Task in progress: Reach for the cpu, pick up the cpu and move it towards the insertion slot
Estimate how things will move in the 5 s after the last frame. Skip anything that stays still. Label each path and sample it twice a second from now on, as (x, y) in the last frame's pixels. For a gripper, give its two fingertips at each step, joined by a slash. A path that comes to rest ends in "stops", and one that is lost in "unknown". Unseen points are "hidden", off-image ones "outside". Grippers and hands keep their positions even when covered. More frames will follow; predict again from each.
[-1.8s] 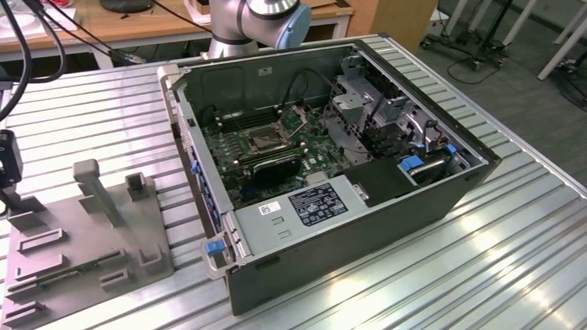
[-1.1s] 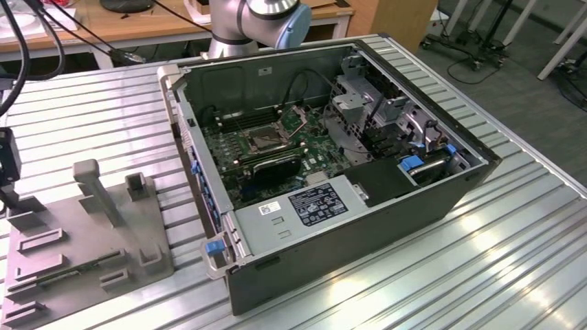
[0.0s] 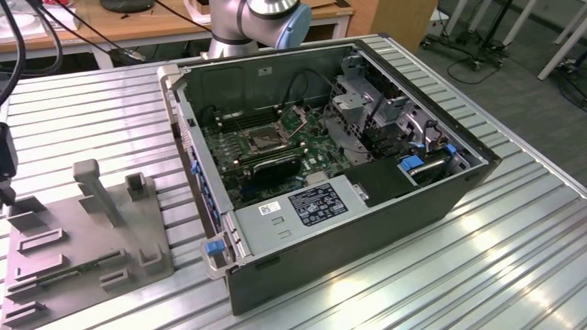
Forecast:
gripper: (12, 200)/outside (10, 198)/outside (9, 197)/outside (8, 196)/outside (8, 196)/outside (7, 195)/outside (5, 194)/outside (4, 192)/outside (2, 191)/outside stops

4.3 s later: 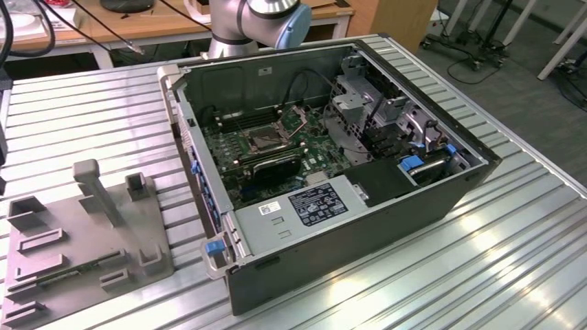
gripper: (2, 190)/outside (0, 188)/outside outside outside outside outside outside outside outside outside outside

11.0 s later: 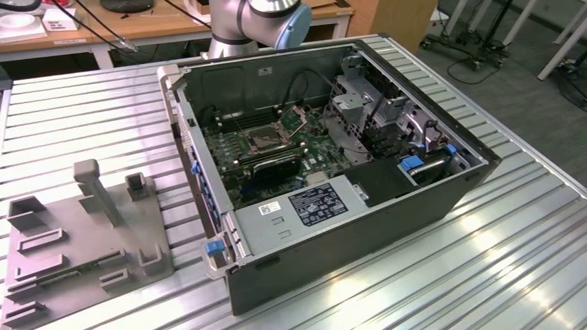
gripper: outside outside outside outside outside outside outside (1, 161)/outside (4, 160)/outside stops

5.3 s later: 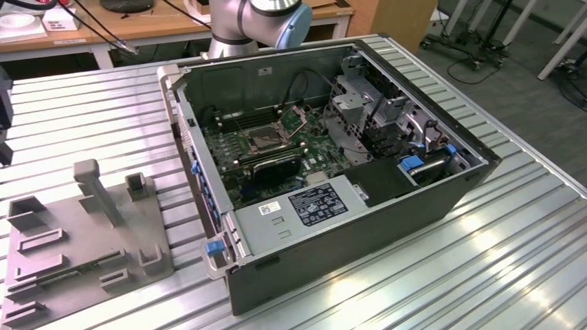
gripper: (8, 159)/outside (10, 159)/outside (12, 159)/outside (14, 159)/outside (15, 158)/outside (17, 158)/outside (23, 157)/outside (27, 156)/outside stops

